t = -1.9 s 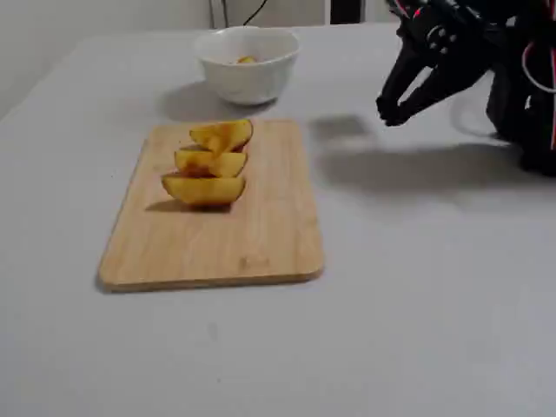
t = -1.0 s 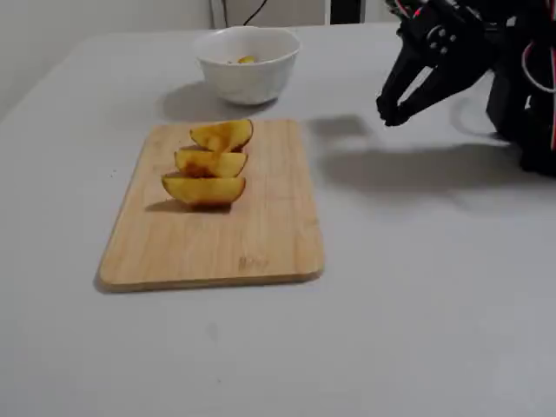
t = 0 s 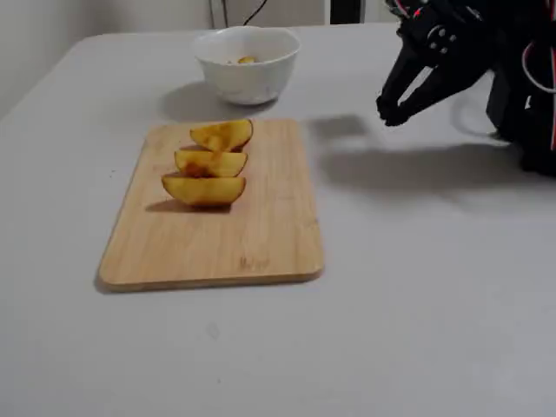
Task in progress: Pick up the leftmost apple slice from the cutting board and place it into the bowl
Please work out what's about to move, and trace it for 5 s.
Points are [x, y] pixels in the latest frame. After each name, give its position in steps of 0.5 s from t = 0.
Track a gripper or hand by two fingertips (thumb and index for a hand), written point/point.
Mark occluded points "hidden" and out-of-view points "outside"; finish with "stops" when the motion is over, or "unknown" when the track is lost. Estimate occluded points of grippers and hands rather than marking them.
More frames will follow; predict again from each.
apple slice: [243, 71] [243, 71] [243, 71] [243, 71] [243, 71] hidden [192, 226] [201, 225] [198, 226] stops
black gripper: [389, 123]/[382, 114] [389, 123]/[382, 114] [389, 123]/[382, 114] [389, 123]/[382, 114] [389, 123]/[382, 114] [389, 123]/[382, 114] [389, 123]/[382, 114] [389, 123]/[382, 114] [392, 132]/[384, 123] [390, 144]/[385, 135] [321, 114]/[315, 100]
human hand: outside outside [341, 274]/[334, 309] outside [521, 278]/[532, 294] [237, 74]/[218, 63] [191, 195]/[172, 176] outside outside outside outside

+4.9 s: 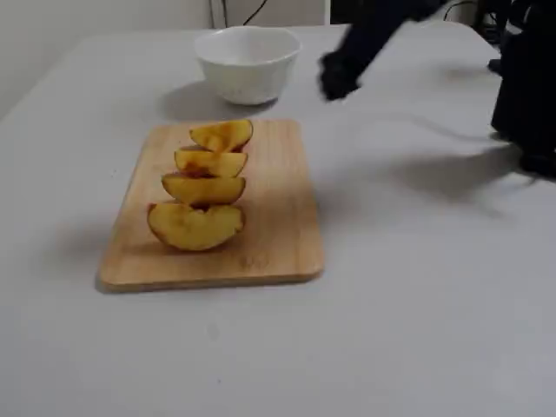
apple slice: [196, 227] [191, 225] [185, 225] [179, 229] [176, 230] [169, 216] hidden hidden hidden hidden hidden
black gripper: [334, 96]/[328, 83] [271, 183]/[265, 169] [219, 248]/[214, 233] [211, 225]/[206, 214] [195, 226]/[192, 213] [175, 223]/[177, 208] [186, 172]/[179, 157] [216, 96]/[193, 81] [245, 21]/[207, 5] outside [398, 113]/[390, 103]

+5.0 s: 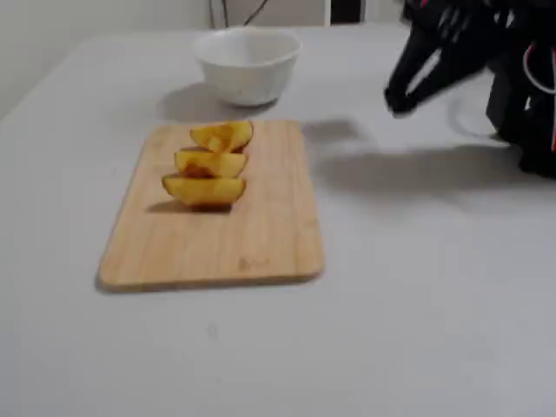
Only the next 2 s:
black gripper: [398, 113]/[390, 103] [398, 121]/[390, 112] stops

